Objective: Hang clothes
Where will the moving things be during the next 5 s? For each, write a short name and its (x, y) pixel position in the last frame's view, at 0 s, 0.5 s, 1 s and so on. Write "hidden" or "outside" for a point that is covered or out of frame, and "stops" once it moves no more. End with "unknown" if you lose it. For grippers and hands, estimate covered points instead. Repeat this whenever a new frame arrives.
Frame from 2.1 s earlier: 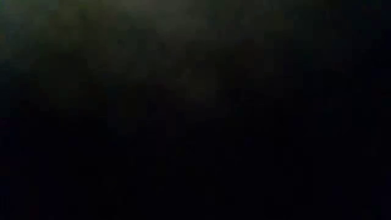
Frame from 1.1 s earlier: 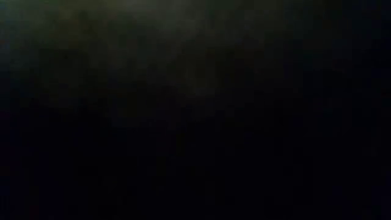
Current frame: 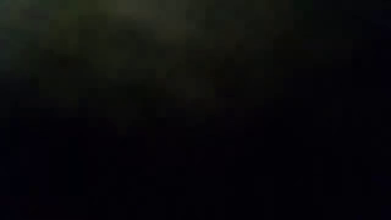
green knit garment: hidden hidden (107, 39) (107, 39) (107, 39) (107, 39) (106, 39) (101, 38) (96, 38) (93, 37) (89, 37)

